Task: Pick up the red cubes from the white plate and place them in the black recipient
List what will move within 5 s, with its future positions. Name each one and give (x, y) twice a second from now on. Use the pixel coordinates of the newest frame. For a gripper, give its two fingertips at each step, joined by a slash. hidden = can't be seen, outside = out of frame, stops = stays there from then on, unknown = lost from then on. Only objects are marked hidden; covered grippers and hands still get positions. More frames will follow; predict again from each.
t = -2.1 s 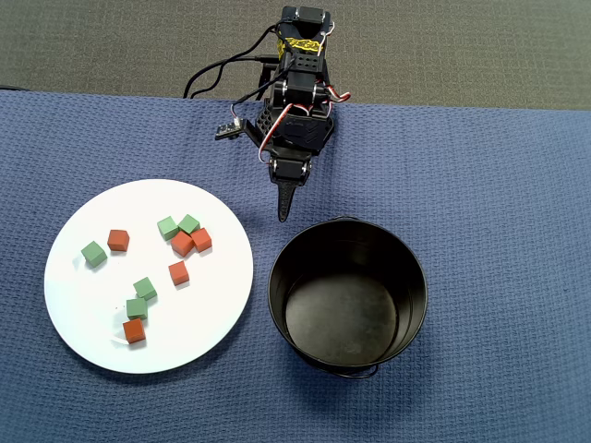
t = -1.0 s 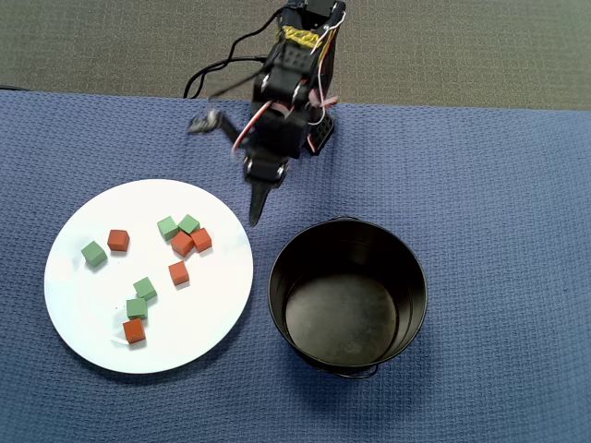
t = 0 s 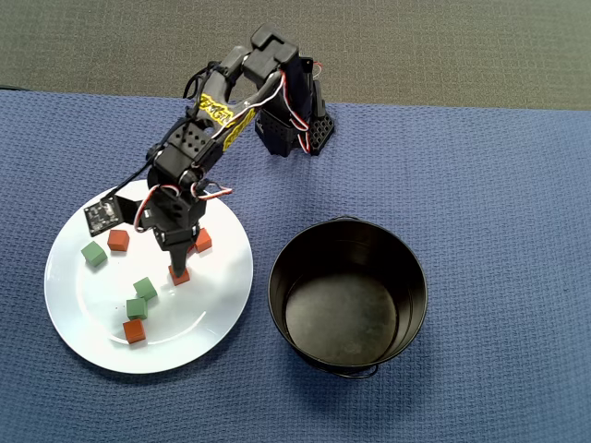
red cube: (179, 273) (179, 273) (179, 273) (178, 267) (220, 247) (312, 248) (368, 284) (380, 291) stops
gripper: (167, 252)/(172, 268) (174, 266)/(177, 282) (180, 267)/(185, 282) (175, 267)/(176, 270) (198, 234)/(198, 236) (332, 246)/(342, 255) (247, 239)/(256, 259) (163, 228)/(160, 244) (146, 239)/(138, 255) (141, 238)/(139, 256) (128, 232)/(125, 250)

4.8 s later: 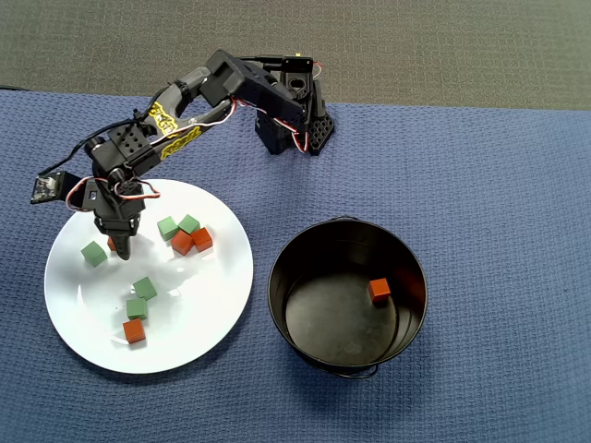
red cube: (118, 240) (120, 241) (119, 225) (252, 260) (350, 294) (367, 308) stops
gripper: (130, 231)/(127, 248) (124, 234)/(123, 240) (127, 222)/(126, 225) (263, 264)/(263, 267) (323, 271)/(335, 294) (147, 263)/(139, 284) (135, 284)/(116, 291) (143, 288)/(119, 288) (151, 306)/(126, 309) (150, 315)/(126, 319) (146, 322)/(122, 326)

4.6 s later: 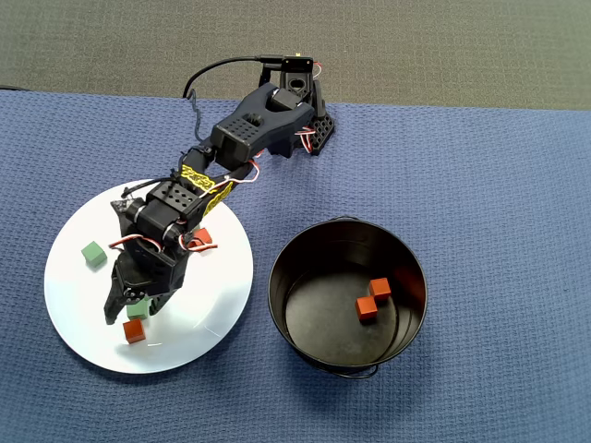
red cube: (135, 331) (135, 331) (135, 331) (134, 331) (132, 331) (128, 332) (129, 331) (132, 315) (167, 284) (264, 266) (321, 283)
gripper: (149, 317)/(126, 322) (146, 322)/(122, 326) (148, 324)/(124, 327) (146, 326)/(133, 328) (134, 324)/(121, 326) (134, 324)/(130, 325) (134, 322)/(131, 323) (138, 306)/(134, 306) (160, 273)/(157, 274) (288, 253)/(286, 254) (327, 258)/(316, 276)

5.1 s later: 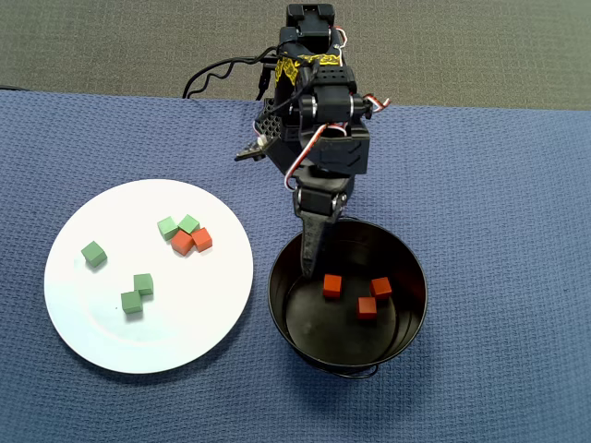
gripper: (323, 254)/(313, 271) (265, 208)/(272, 221) (208, 214)/(229, 226) (176, 226)/(189, 242) (164, 232)/(177, 248) (148, 247)/(161, 263) (145, 248)/(158, 264) (161, 251)/(175, 266) (166, 251)/(181, 266) (171, 249)/(186, 263) (176, 243)/(188, 254)

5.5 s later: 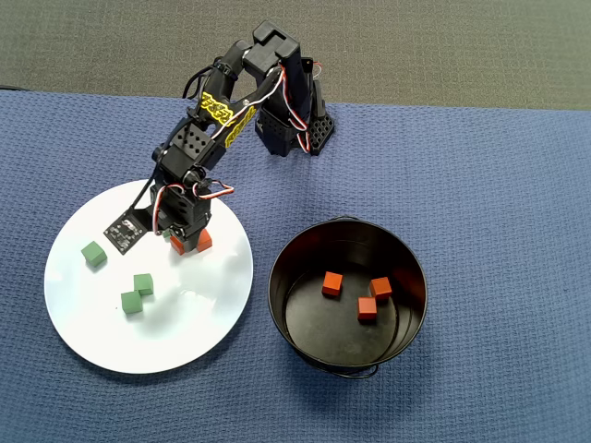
red cube: (368, 309) (368, 309) (368, 309) (389, 319) stops
red cube: (180, 243) (212, 254) (309, 279) (352, 279) (353, 275) stops
gripper: (176, 241)/(178, 244) (183, 249)/(184, 252) (311, 279)/(313, 281) (308, 279)/(320, 293) (185, 248)/(202, 261) (168, 232)/(186, 241) (187, 237)/(182, 255) (211, 235)/(190, 250) (221, 241)/(198, 252) (222, 240)/(203, 250) (228, 235)/(211, 245)

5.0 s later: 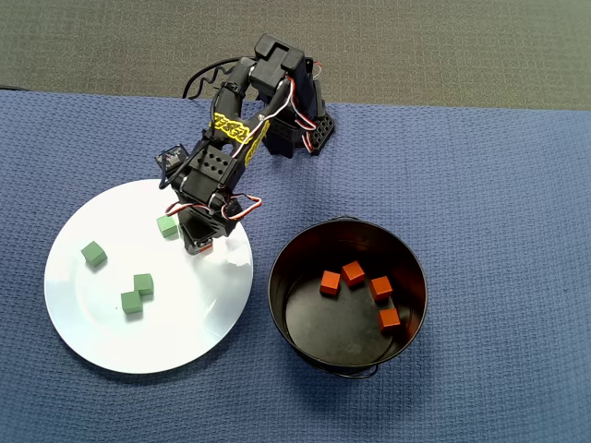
red cube: (202, 241) (207, 238) (211, 232) (211, 227) (212, 223) (214, 219) (211, 218) (202, 219) (188, 243) (203, 294) (324, 287)
gripper: (228, 235)/(211, 245) (232, 228)/(219, 237) (230, 226)/(228, 227) (227, 223)/(213, 232) (230, 212)/(214, 223) (228, 210)/(219, 216) (226, 205)/(221, 209) (222, 205)/(220, 207) (172, 229)/(169, 230) (202, 292)/(200, 294) (335, 280)/(335, 283)

